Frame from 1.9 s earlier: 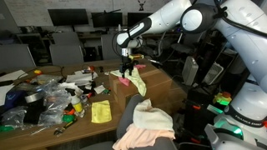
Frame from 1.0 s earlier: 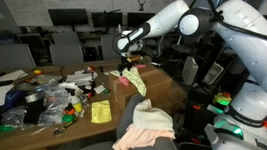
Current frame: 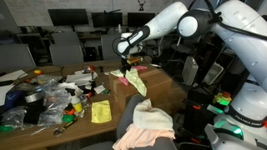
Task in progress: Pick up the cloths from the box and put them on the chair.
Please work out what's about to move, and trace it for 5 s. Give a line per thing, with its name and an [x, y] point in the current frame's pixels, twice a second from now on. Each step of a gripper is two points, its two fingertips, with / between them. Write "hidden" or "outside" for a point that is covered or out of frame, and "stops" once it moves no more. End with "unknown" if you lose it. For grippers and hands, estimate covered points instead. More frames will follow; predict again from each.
pale green cloth: [133, 79] [133, 77] [132, 75] [135, 69] [142, 67] [152, 68] [159, 72] [158, 79] [156, 82] [157, 87] [155, 93]
pink cloth: [130, 75] [129, 74] [129, 73] [131, 69] [137, 67] [146, 68] [155, 74] [159, 79] [159, 82] [160, 87] [159, 93]
gripper: [126, 76]/[125, 77] [126, 75]/[125, 75] [128, 69]/[127, 70] [132, 62]/[131, 62] [139, 58]/[138, 58] [149, 59]/[148, 60] [156, 64]/[156, 65] [160, 68]/[160, 69] [159, 69]/[160, 71] [160, 72]/[162, 74] [160, 77]/[163, 79]

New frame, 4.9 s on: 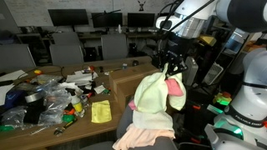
pale green cloth: [157, 92] [146, 98] [145, 102] [150, 107] [151, 111] [150, 113] [149, 114] [148, 115] [147, 116] stops
pink cloth: [161, 92] [148, 98] [147, 101] [151, 106] [152, 109] [153, 111] [153, 113] [153, 116] [154, 117] stops
gripper: [162, 77]/[164, 79] [151, 79]/[153, 81] [150, 85]/[151, 87] [154, 90]/[156, 92] [156, 95]/[157, 97] [157, 99]/[159, 101] [155, 101]/[157, 103] [155, 105]/[156, 108] [155, 108]/[156, 110] [153, 110]/[154, 112] [153, 111]/[154, 113]

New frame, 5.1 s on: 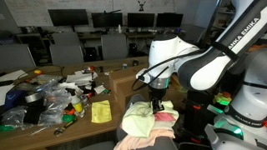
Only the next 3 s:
gripper: [153, 111]/[154, 113] [152, 111]/[153, 113] [151, 106]/[154, 114] [150, 100]/[155, 114] [154, 96]/[159, 109] [160, 79]/[165, 93] [164, 53]/[164, 63]

